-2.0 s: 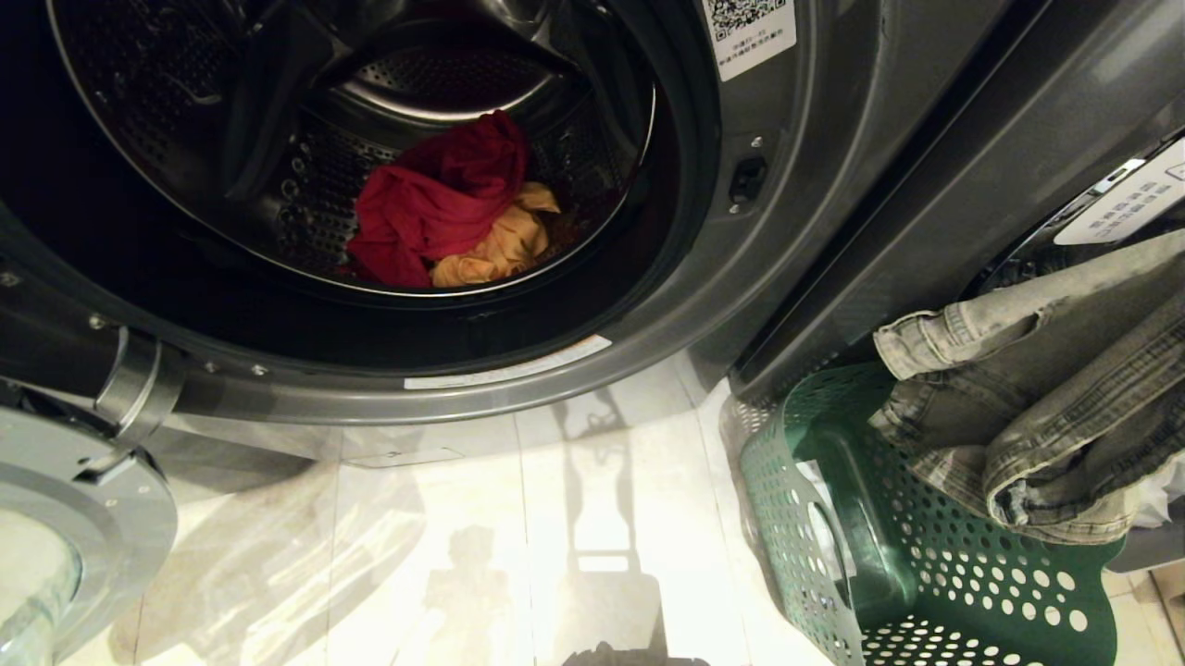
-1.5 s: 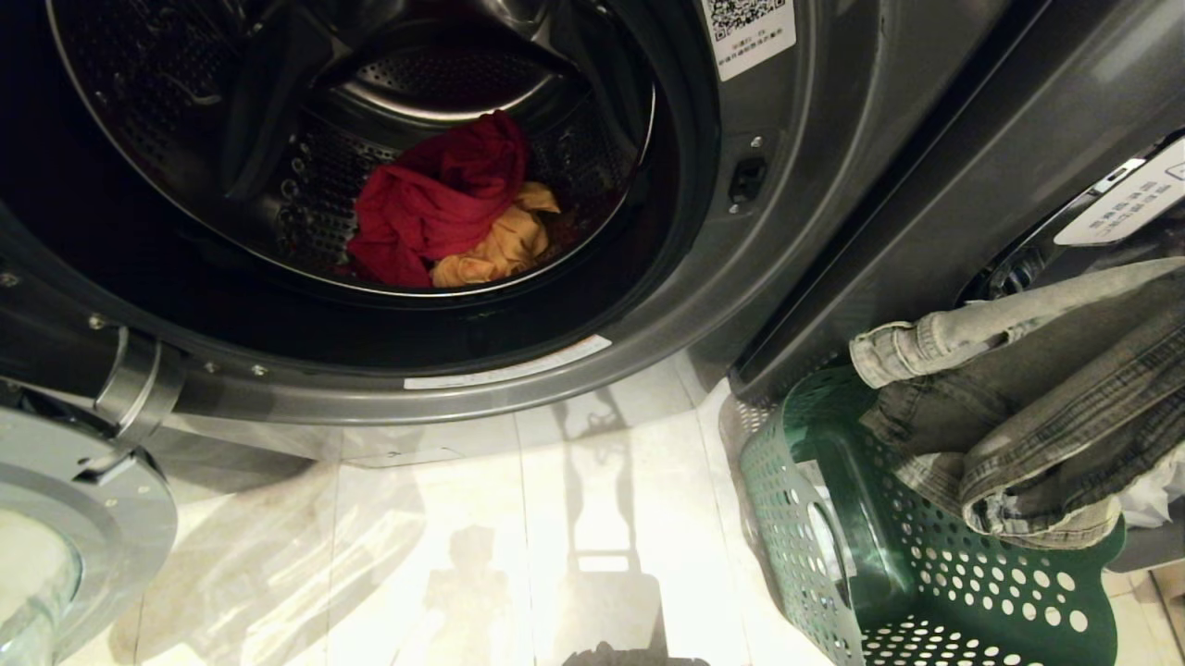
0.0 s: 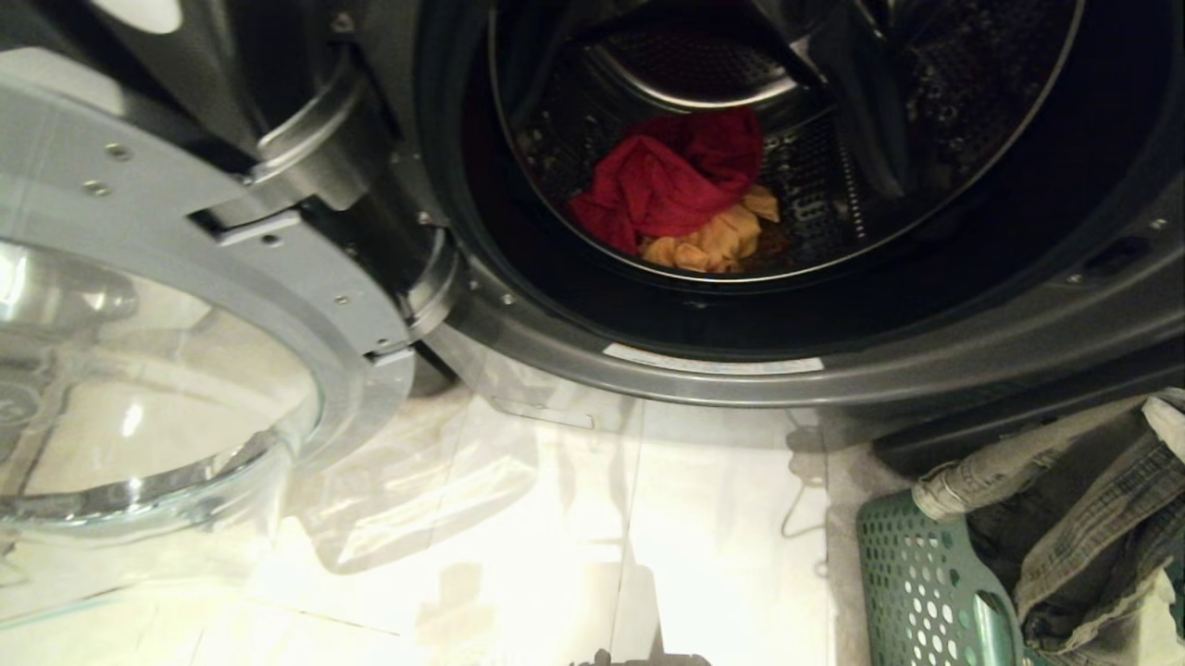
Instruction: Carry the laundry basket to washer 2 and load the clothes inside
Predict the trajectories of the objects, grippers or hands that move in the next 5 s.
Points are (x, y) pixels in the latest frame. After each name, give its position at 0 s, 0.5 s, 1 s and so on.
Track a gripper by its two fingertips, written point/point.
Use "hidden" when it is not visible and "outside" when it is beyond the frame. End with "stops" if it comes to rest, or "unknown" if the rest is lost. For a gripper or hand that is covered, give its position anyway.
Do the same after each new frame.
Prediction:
gray denim pants: (1076, 525) (1074, 530) (1014, 482) (994, 450) (991, 427) (994, 420) (1006, 388) (1005, 330) (1004, 278) stops
green laundry basket: (1015, 583) (1038, 622) (1029, 627) (1022, 622) (1022, 615) stops
round glass washer door: (176, 352) (335, 254) (402, 219) stops
robot's right gripper: (1179, 398)/outside (1176, 392)/outside outside outside outside outside outside outside outside outside outside

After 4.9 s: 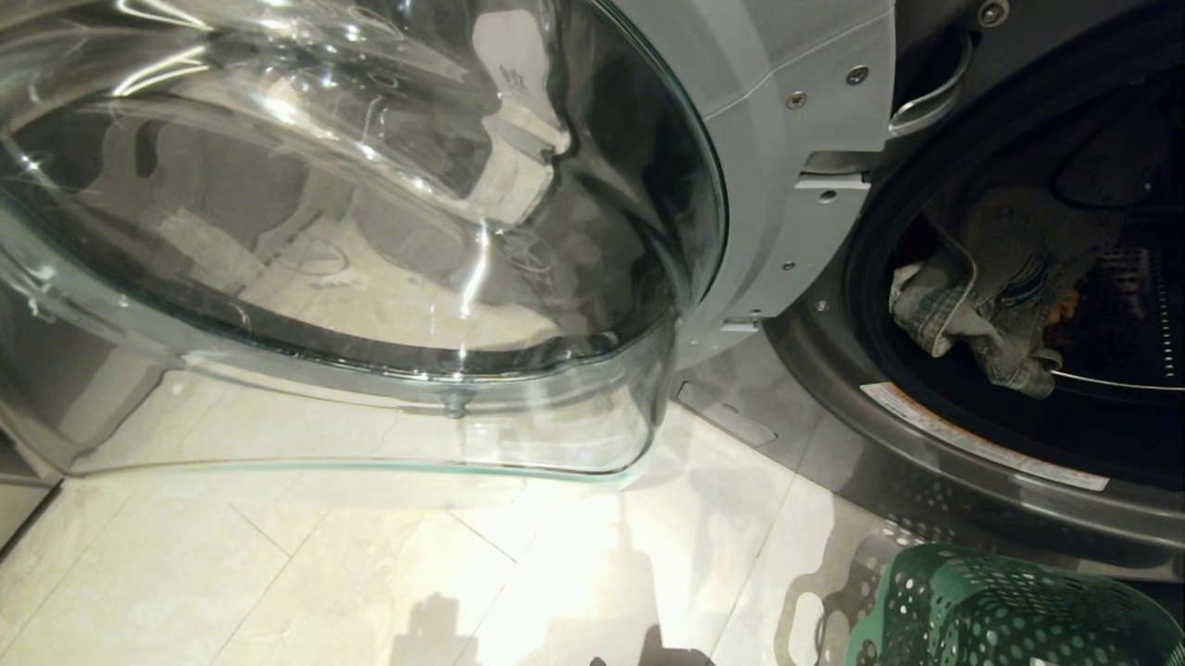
robot's right gripper: outside outside (1136, 65)/outside (1099, 125)/outside (1126, 182)/outside (1161, 256)/outside (1178, 381)/outside (1183, 517)/outside (1181, 599)/outside (1170, 657)/outside outside

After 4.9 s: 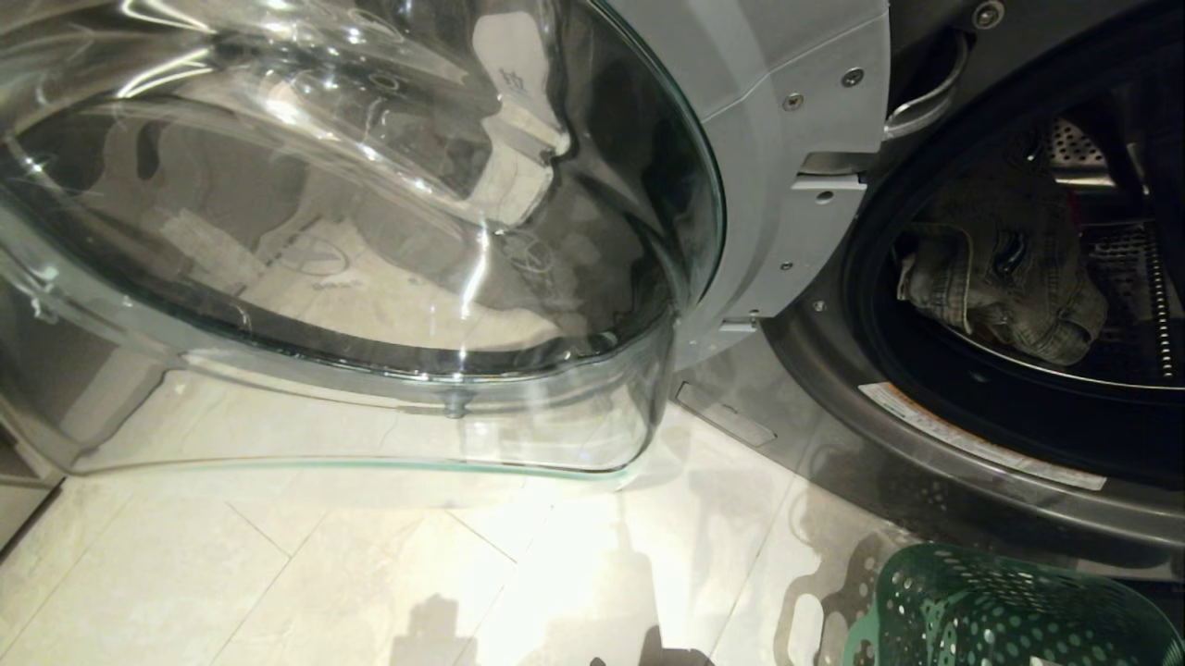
gray denim pants: (1000, 257) (1000, 257) (1000, 257) (1000, 257) (1000, 257) (1000, 257) (1000, 257) (1000, 257) (1000, 257) (1000, 257) (903, 222)
green laundry basket: (1022, 612) (1022, 612) (1022, 612) (1022, 612) (1022, 612) (1016, 616) (1017, 620) (1023, 625) (1035, 627) (1062, 624) (1056, 623)
round glass washer door: (407, 218) (407, 218) (407, 218) (407, 218) (407, 218) (407, 218) (407, 218) (407, 218) (407, 218) (407, 218) (328, 229)

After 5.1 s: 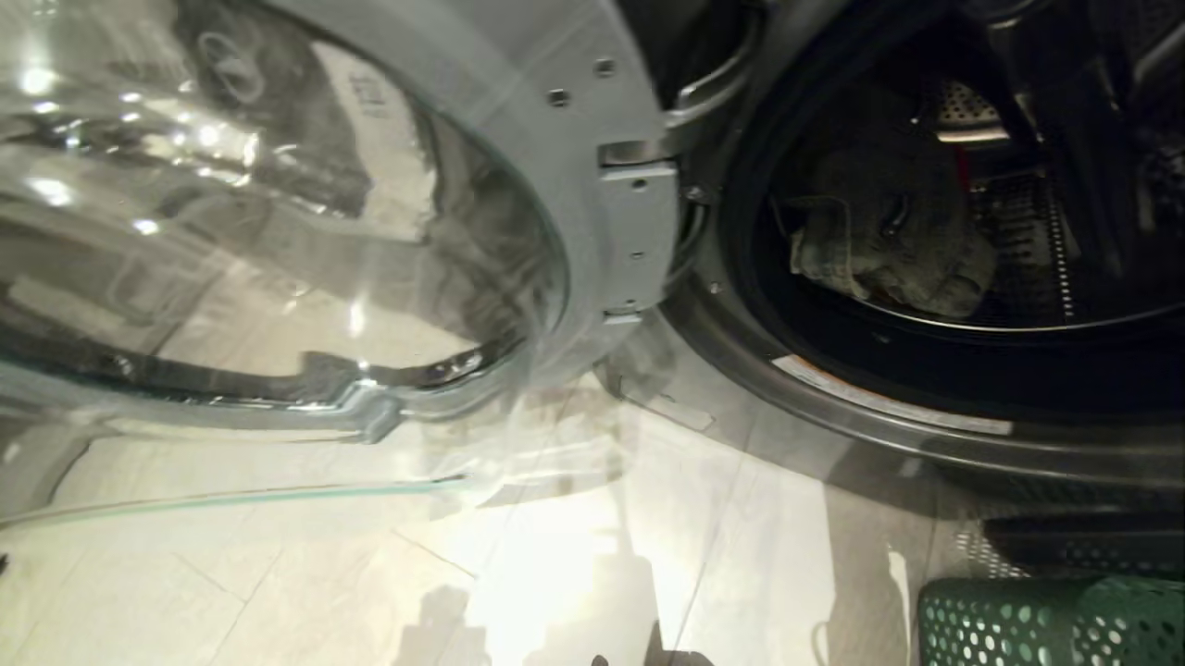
gray denim pants: (887, 216) (708, 183) (696, 181) (696, 181) (696, 181) (696, 181) (696, 181) (696, 181) (696, 181) (693, 199) (684, 239)
green laundry basket: (1054, 623) (1015, 582) (1013, 579) (1013, 579) (1013, 579) (1013, 579) (1013, 579) (1013, 579) (1013, 579) (1011, 582) (1005, 588)
round glass washer door: (315, 231) (193, 313) (185, 318) (185, 318) (185, 318) (185, 318) (185, 318) (185, 318) (185, 318) (190, 321) (201, 328)
robot's right gripper: outside outside outside outside (1167, 600)/(1171, 599) outside outside outside stops

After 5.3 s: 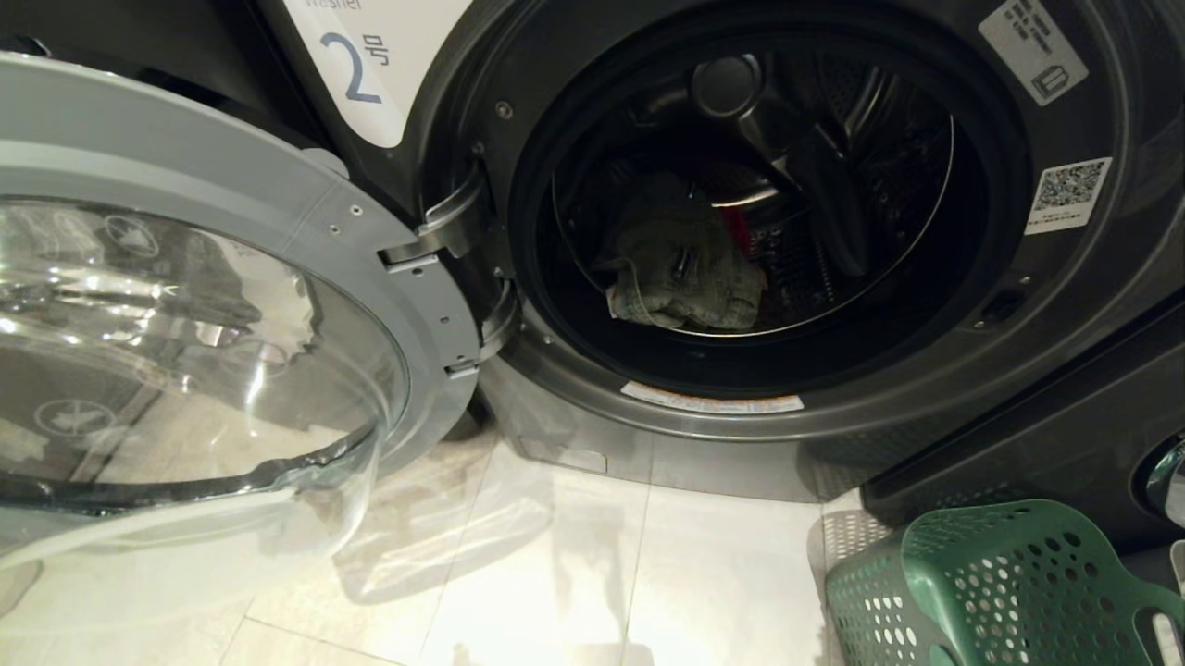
gray denim pants: (679, 261) (671, 295) (665, 329) (664, 349) (663, 344) (662, 331) (661, 318) stops
green laundry basket: (1000, 592) (991, 598) (982, 605) (977, 611) (970, 603) (962, 594) (955, 585) stops
round glass washer door: (207, 333) (217, 352) (230, 371) (240, 382) (248, 372) (264, 349) (281, 326) (286, 315) stops
robot's left gripper: outside outside outside outside outside outside outside outside outside (30, 81)/(33, 80) (67, 120)/(70, 119)

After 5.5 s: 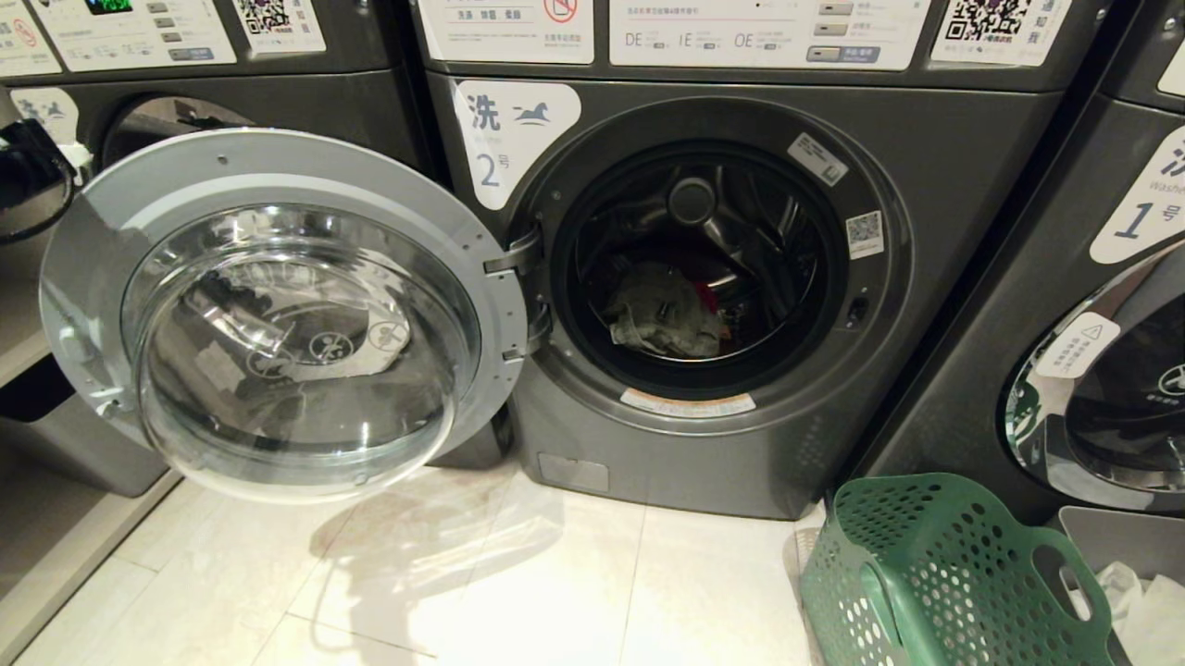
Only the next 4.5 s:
round glass washer door: (283, 313) (281, 316) (272, 333) (260, 378) (287, 410) (367, 423) (516, 426) (631, 366) (714, 290) (709, 270)
robot's left gripper: (93, 157)/(96, 156) (109, 185)/(112, 184) (133, 197)/(136, 195) (158, 191)/(160, 189) (220, 180)/(222, 178) (311, 195)/(313, 192) (418, 204)/(420, 202) (562, 221)/(565, 220) (583, 168)/(586, 168) (578, 150)/(581, 151)

